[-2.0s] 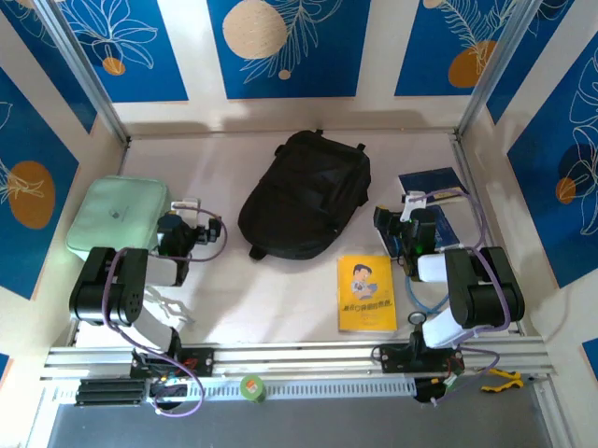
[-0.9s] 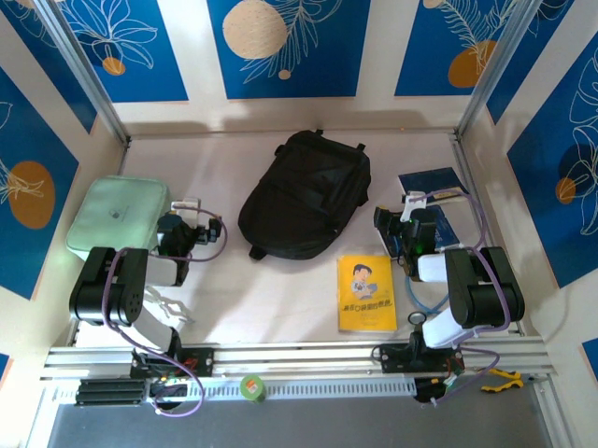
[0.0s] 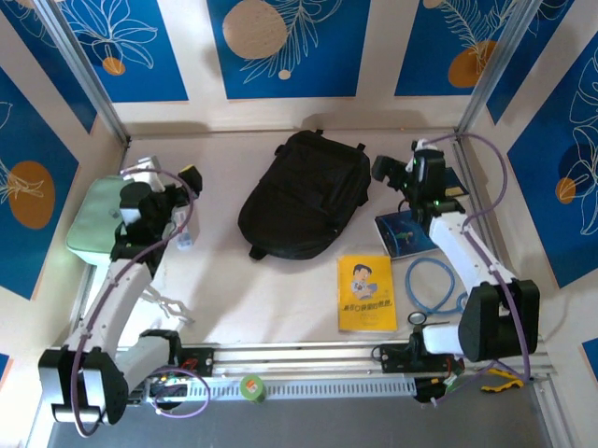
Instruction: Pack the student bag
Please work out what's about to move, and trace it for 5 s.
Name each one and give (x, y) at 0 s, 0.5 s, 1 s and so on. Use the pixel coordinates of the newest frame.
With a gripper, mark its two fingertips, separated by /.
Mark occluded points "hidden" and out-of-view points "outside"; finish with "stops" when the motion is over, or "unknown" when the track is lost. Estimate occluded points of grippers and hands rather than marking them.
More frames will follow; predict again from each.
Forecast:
black backpack: (306, 197) (306, 197) (306, 197) (278, 203) stops
left gripper: (190, 169)/(163, 189) (281, 187)/(262, 197) (292, 225)/(282, 238) (259, 219)/(249, 234) (291, 224)/(282, 240) (300, 238)/(293, 247) (301, 236)/(296, 247) (301, 236)/(298, 246) (303, 240)/(300, 247) stops
right gripper: (376, 165)/(397, 179) (349, 187)/(363, 199) (341, 206)/(354, 217) (311, 221)/(326, 231) (308, 228)/(320, 238) (308, 237)/(315, 245) stops

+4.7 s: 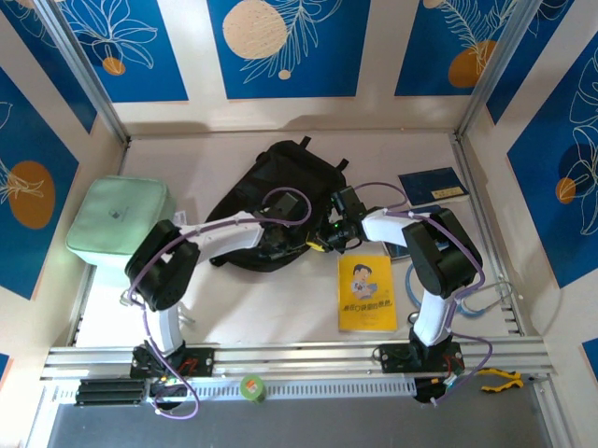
left gripper: (306, 245)/(304, 247) (303, 242)/(301, 247) (303, 241)/(301, 246) (307, 244)/(306, 247) (305, 245)/(303, 247) (295, 245)/(293, 248) (283, 242)/(281, 245) (295, 240)/(293, 244) (301, 238)/(299, 242) (300, 237)/(298, 240) (292, 238)/(290, 240)

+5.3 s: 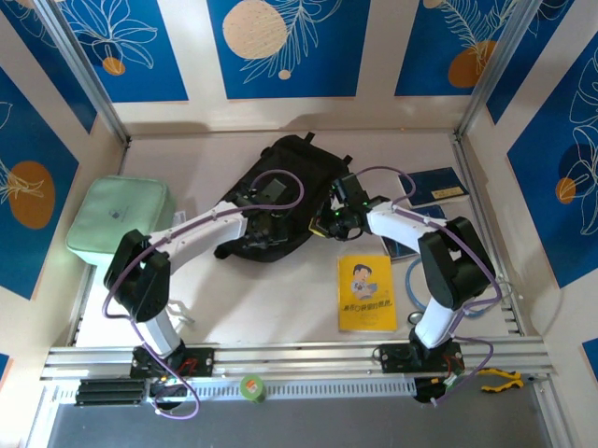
black backpack: (280, 200) (285, 197) (294, 192) (302, 192) (302, 193) (302, 193) (299, 193) stops
left gripper: (286, 239)/(284, 242) (264, 243)/(262, 246) (281, 236)/(279, 239) (304, 238)/(303, 241) (298, 242)/(296, 245) (288, 246)/(286, 249) (305, 246)/(303, 249) (318, 246)/(316, 249) (303, 247)/(301, 250) (289, 247)/(287, 250) (279, 243)/(277, 246)
right gripper: (310, 227)/(313, 231) (316, 220)/(320, 224) (329, 203)/(341, 213) (330, 219)/(346, 240) (320, 228)/(329, 241) (327, 229)/(331, 236) (334, 224)/(342, 238) (339, 221)/(350, 239) (335, 223)/(342, 236) (330, 226)/(333, 232) (332, 224)/(335, 229)

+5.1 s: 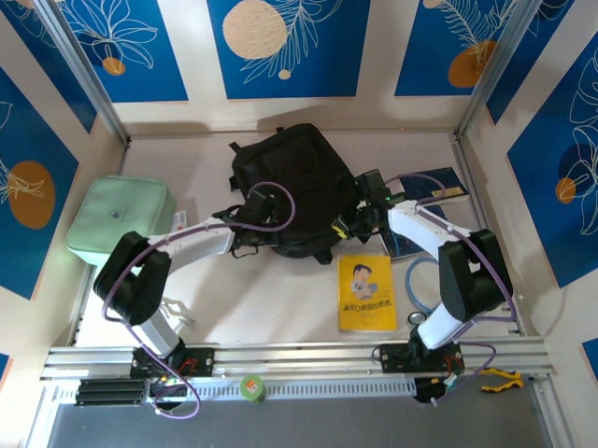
black backpack: (298, 189) (302, 185) (304, 182) (305, 181) (302, 181) (296, 181) (290, 182) stops
yellow book: (366, 293) (366, 293) (366, 293) (366, 293) (366, 293) (366, 293) (365, 292) (357, 281) (353, 276) (351, 277) (347, 277)
left gripper: (278, 243)/(276, 245) (273, 225)/(272, 228) (266, 214)/(264, 217) (259, 203)/(257, 206) (271, 208)/(268, 213) (294, 221)/(289, 229) (317, 234)/(310, 244) (330, 252)/(322, 259) (337, 263)/(329, 268) (335, 267)/(329, 271) (334, 267)/(331, 271)
right gripper: (333, 224)/(335, 229) (339, 218)/(342, 223) (336, 216)/(340, 221) (332, 214)/(337, 221) (335, 225)/(342, 235) (341, 242)/(351, 257) (347, 258)/(360, 279) (348, 245)/(362, 264) (359, 252)/(374, 267) (359, 273)/(379, 287) (355, 279)/(374, 292)

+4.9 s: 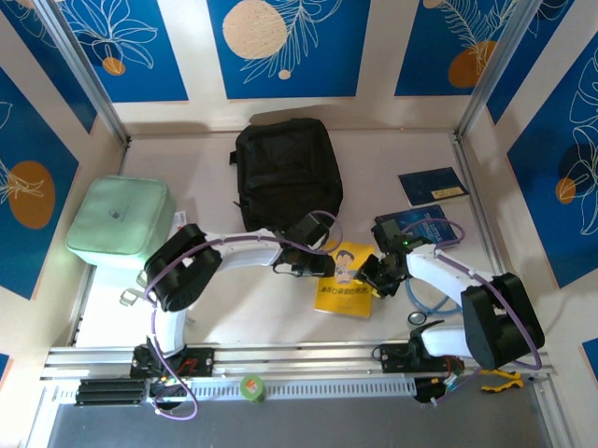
yellow book: (347, 278) (349, 275) (351, 273) (345, 256) (319, 195) (314, 189) (308, 183) (304, 179) (304, 187) (318, 191) (335, 194)
left gripper: (335, 268)/(331, 272) (334, 266)/(331, 270) (335, 265)/(333, 269) (326, 250)/(324, 254) (303, 196)/(302, 201) (299, 192)/(298, 197) (294, 189)/(293, 193) (290, 187)/(289, 192) (289, 189)/(283, 204) (285, 203)/(279, 212) (279, 219)/(276, 219)
right gripper: (355, 279)/(374, 292) (356, 279)/(374, 292) (357, 278)/(374, 292) (356, 264)/(372, 280) (352, 218)/(364, 241) (339, 208)/(345, 234) (327, 197)/(327, 226) (327, 191)/(328, 212) (329, 193)/(329, 202) (342, 195)/(343, 200) (358, 195)/(360, 200)

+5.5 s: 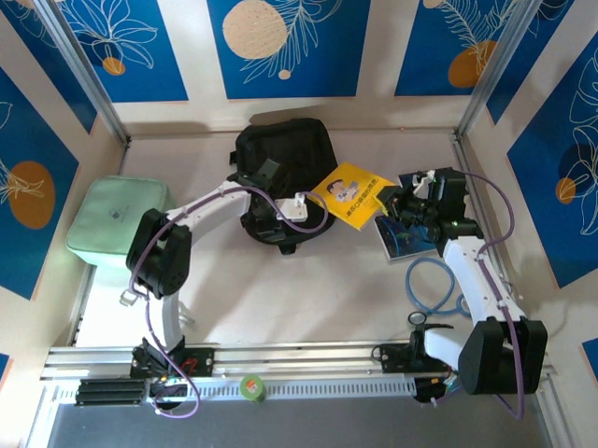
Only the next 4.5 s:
black backpack: (289, 182) (289, 183) (295, 198) (300, 202) (300, 202) (297, 201) (294, 199) (293, 195) (291, 198) (282, 196)
yellow book: (352, 196) (364, 195) (381, 205) (389, 216) (379, 219) (356, 213) (334, 207) (311, 197) (283, 194) (264, 190)
left gripper: (273, 237)/(273, 226) (272, 230)/(273, 224) (282, 210)/(281, 211) (286, 197)/(284, 200) (282, 192)/(280, 195) (290, 191)/(288, 194) (298, 190)/(296, 192) (301, 190)/(299, 193) (297, 191)/(295, 194) (287, 193)/(285, 196)
right gripper: (376, 196)/(377, 201) (388, 198)/(390, 203) (403, 211)/(405, 216) (410, 220)/(412, 224) (401, 219)/(403, 224) (380, 212)/(382, 217) (359, 205)/(361, 210) (334, 195)/(336, 201) (309, 192)/(312, 202) (288, 185)/(293, 203)

